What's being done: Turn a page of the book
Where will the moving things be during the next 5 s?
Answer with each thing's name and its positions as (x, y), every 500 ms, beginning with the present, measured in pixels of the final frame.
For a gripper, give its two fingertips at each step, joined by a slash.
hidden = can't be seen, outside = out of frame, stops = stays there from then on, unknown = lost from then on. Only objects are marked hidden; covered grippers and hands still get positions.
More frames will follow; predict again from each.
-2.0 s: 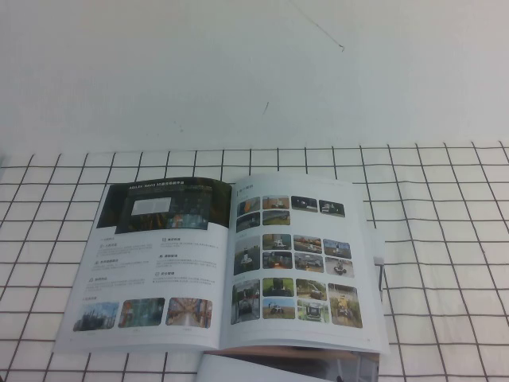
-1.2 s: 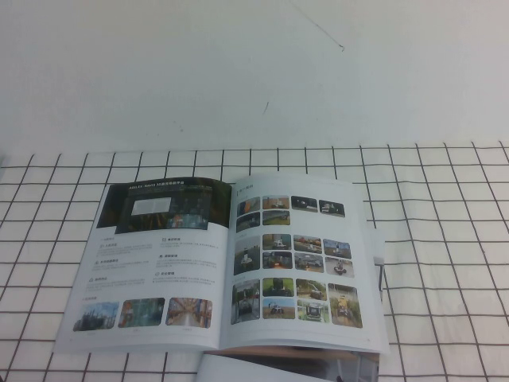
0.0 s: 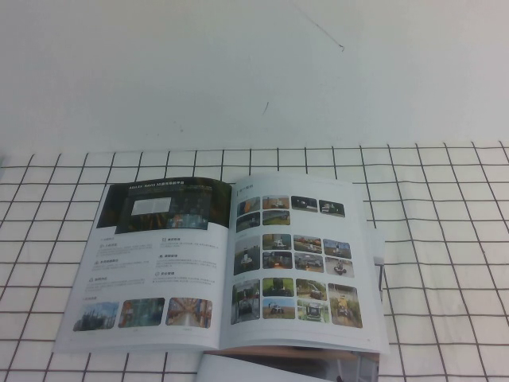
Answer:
robot's left gripper: outside outside outside (124, 240)/(124, 240) (146, 215)/(146, 215) (154, 255)/(154, 255) (161, 272)/(162, 272) stops
robot's right gripper: outside outside outside outside outside outside (409, 285)/(409, 285) (339, 259)/(363, 249) (333, 278)/(360, 275) (331, 274)/(358, 272) (342, 274)/(369, 273)

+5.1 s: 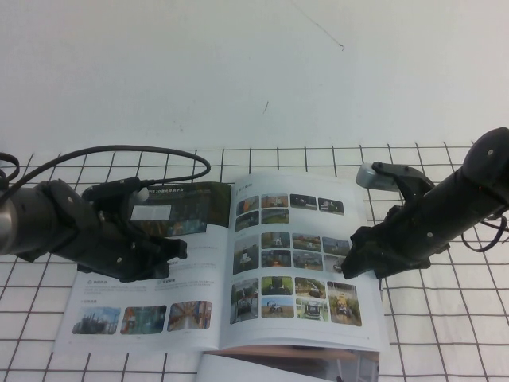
book page with photo grid and blank back: (298, 260) (297, 259) (293, 253) (288, 246) (283, 240) (277, 234) (271, 227) (284, 243) (297, 259) stops
robot's left gripper: (165, 270)/(165, 270) (208, 274)/(208, 274) stops
robot's right gripper: (344, 272)/(371, 272) (339, 276)/(365, 277) (324, 271)/(349, 274) (321, 249)/(345, 252) (320, 242)/(343, 243) (298, 200)/(318, 205) (287, 185)/(303, 193) (280, 168)/(294, 176) (316, 209)/(338, 208) (318, 270)/(340, 270) (339, 266)/(363, 270)

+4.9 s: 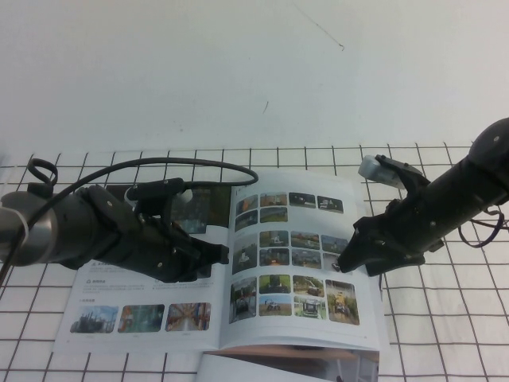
robot's right gripper: (341, 268)/(364, 271) (340, 268)/(363, 271) (332, 278)/(354, 282) (338, 279)/(358, 282) (352, 278)/(372, 282) (365, 249)/(385, 254) (339, 275)/(360, 276) (341, 286)/(362, 287) (345, 292)/(367, 292) (351, 286)/(373, 284) (343, 277)/(366, 278)

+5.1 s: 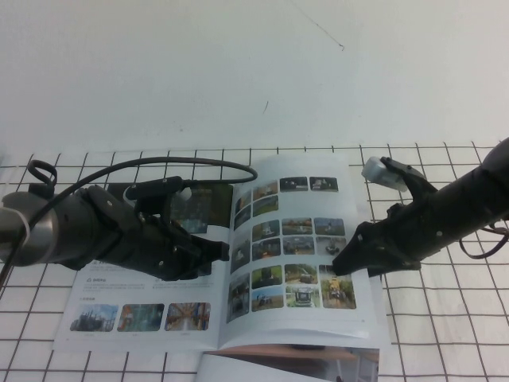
book page with photo grid and blank back: (294, 247) (289, 241) (284, 235) (271, 227) (252, 220) (242, 219) (230, 219) (227, 218) (225, 216) (212, 213) (212, 213)
robot's left gripper: (208, 268)/(208, 268) (208, 267)/(208, 267) (207, 266)/(208, 266) (207, 266)/(207, 266) (211, 230)/(211, 230) (206, 192)/(206, 192) (224, 238)/(224, 238) (296, 296)/(296, 296) (278, 282)/(278, 282) (272, 274)/(272, 274) (272, 274)/(272, 274)
robot's right gripper: (336, 269)/(358, 271) (310, 239)/(327, 247) (310, 211)/(326, 219) (286, 182)/(298, 193) (251, 175)/(263, 182) (232, 199)/(247, 203) (233, 202)/(248, 206) (226, 188)/(240, 192) (223, 190)/(236, 195) (221, 193)/(231, 198) (275, 140)/(282, 145)

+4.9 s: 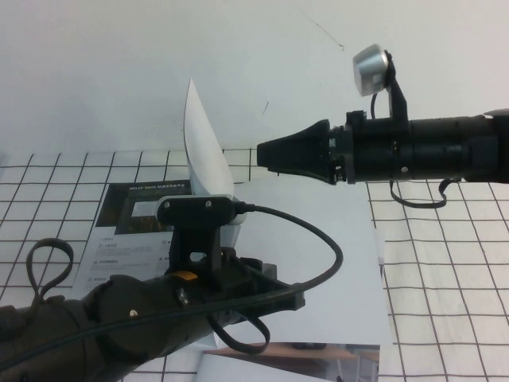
book page with photo grid and blank back: (212, 213) (212, 213) (189, 217) (174, 223) (164, 233) (160, 239) (155, 255) (152, 262) stops
robot's left gripper: (272, 274)/(272, 274) (271, 274)/(271, 274) (247, 262)/(247, 262) (202, 253)/(202, 253) (180, 243)/(180, 243) (150, 235)/(151, 235) (177, 237)/(177, 237) (164, 216)/(164, 216) (198, 278)/(198, 278) (169, 261)/(169, 261) (169, 270)/(169, 270)
robot's right gripper: (261, 152)/(269, 158) (294, 239)/(295, 239) (309, 283)/(309, 283) (310, 285)/(310, 285) (317, 293)/(317, 293) (317, 294)/(317, 294) (318, 294)/(318, 294) (318, 294)/(318, 294) (318, 294)/(318, 294) (322, 297)/(322, 297) (326, 294)/(326, 294)

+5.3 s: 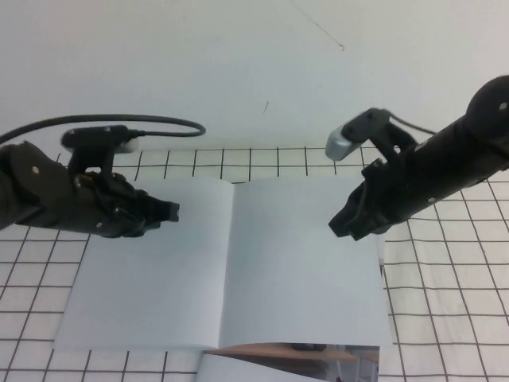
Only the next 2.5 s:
robot's left gripper: (157, 218)/(158, 218) (115, 177)/(115, 177) (51, 286)/(51, 286) (22, 320)/(22, 320) (27, 328)/(27, 328) (12, 359)/(12, 359)
robot's right gripper: (336, 227)/(336, 227) outside outside outside outside outside

